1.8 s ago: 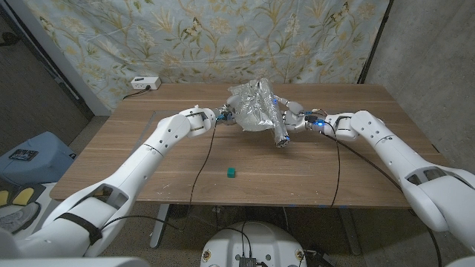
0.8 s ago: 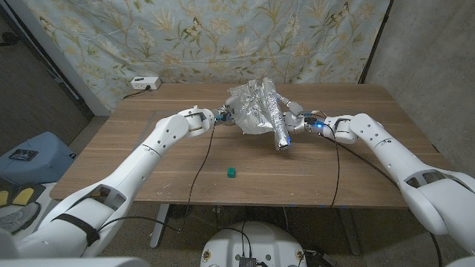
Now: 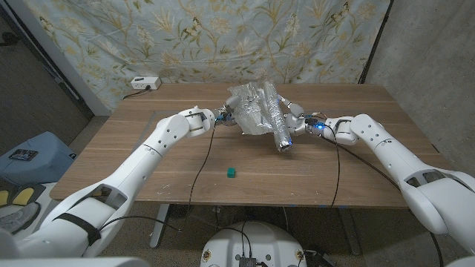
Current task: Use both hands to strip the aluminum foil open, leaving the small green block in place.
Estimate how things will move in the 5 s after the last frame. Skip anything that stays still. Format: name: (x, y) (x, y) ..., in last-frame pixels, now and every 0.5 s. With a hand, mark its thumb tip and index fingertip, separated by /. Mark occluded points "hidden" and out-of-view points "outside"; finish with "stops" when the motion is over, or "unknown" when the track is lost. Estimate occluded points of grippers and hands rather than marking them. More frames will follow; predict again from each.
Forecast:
left robot hand: (242, 98)/(249, 103) (242, 96)/(247, 101) (241, 96)/(246, 100) (239, 95)/(244, 99) (237, 93)/(242, 97) (236, 91)/(240, 95) (233, 89)/(238, 93) (231, 87)/(235, 92) (230, 86)/(234, 90) (229, 84)/(234, 88) (228, 81)/(232, 86)
right robot hand: (278, 96)/(269, 107) (281, 93)/(272, 105) (282, 91)/(273, 103) (284, 90)/(275, 102) (285, 90)/(276, 102) stops

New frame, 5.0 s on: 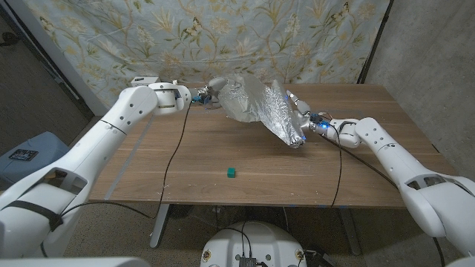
aluminum foil roll with sheet: (262, 105) (262, 105) (261, 105) (260, 105) (259, 105) (257, 108) (255, 110) (253, 112) (251, 113) (249, 113) (246, 115)
left robot hand: (228, 81)/(232, 86) (226, 79)/(231, 85) (222, 79)/(226, 84) (217, 78)/(222, 83) (213, 77)/(217, 82) (208, 80)/(212, 85) (203, 83)/(207, 89) (199, 86)/(203, 91) (197, 86)/(200, 91) (193, 87)/(197, 93) (190, 89)/(193, 94)

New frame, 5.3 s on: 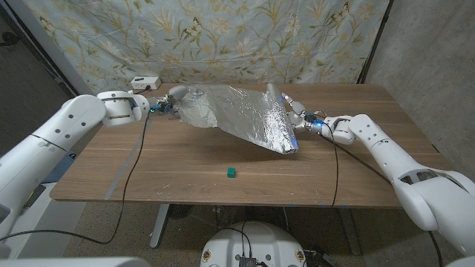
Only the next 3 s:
aluminum foil roll with sheet: (244, 115) (243, 114) (241, 115) (239, 117) (237, 118) (234, 120) (234, 121)
left robot hand: (188, 90)/(191, 95) (185, 89)/(189, 94) (182, 90)/(186, 95) (179, 92)/(182, 97) stops

